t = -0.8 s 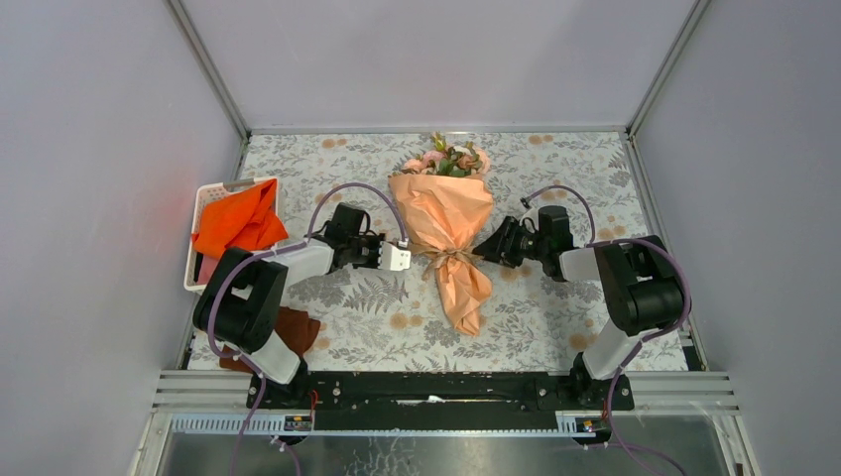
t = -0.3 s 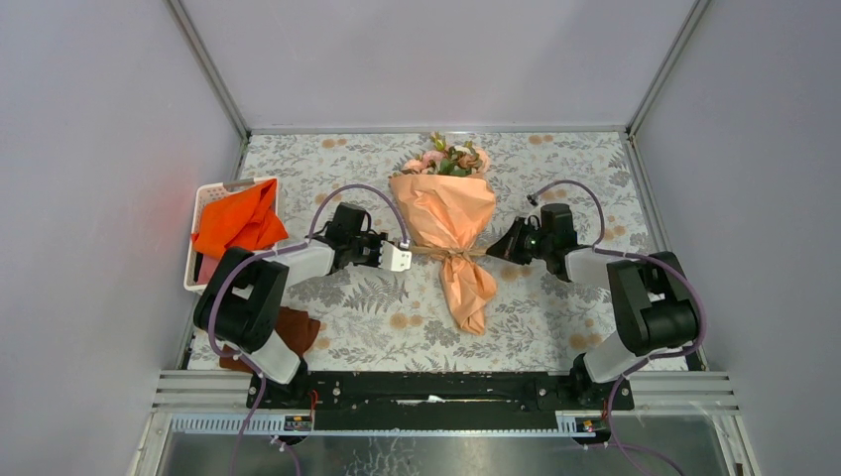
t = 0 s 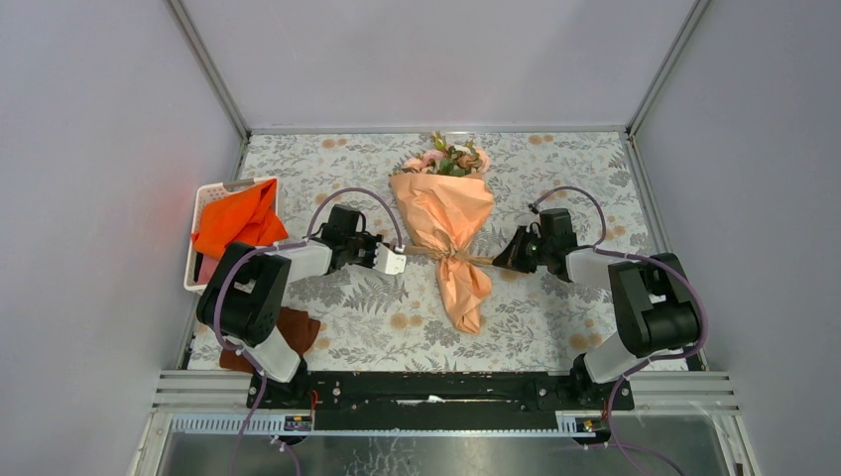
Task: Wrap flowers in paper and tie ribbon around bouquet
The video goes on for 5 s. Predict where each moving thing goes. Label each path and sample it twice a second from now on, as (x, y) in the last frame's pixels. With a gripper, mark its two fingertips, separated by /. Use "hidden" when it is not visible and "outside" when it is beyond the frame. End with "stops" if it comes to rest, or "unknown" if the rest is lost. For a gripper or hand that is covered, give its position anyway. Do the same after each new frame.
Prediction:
robot's left gripper: (376, 246)/(376, 246) (376, 246)/(376, 246) (377, 243)/(375, 254) (436, 239)/(435, 263) (451, 247)/(453, 264) (448, 255)/(448, 255) (407, 279)/(407, 279) (404, 284)/(404, 286) (392, 231)/(390, 264) (390, 244)/(390, 244) (379, 239)/(379, 239)
robot's right gripper: (495, 262)/(495, 262) (499, 266)/(499, 266) (497, 265)/(497, 265) (488, 266)/(488, 266) (487, 265)/(487, 265) (487, 265)/(490, 265) (481, 255)/(493, 256) (461, 248)/(472, 249) (465, 250)/(465, 250) (467, 250)/(467, 250) (476, 264)/(476, 264)

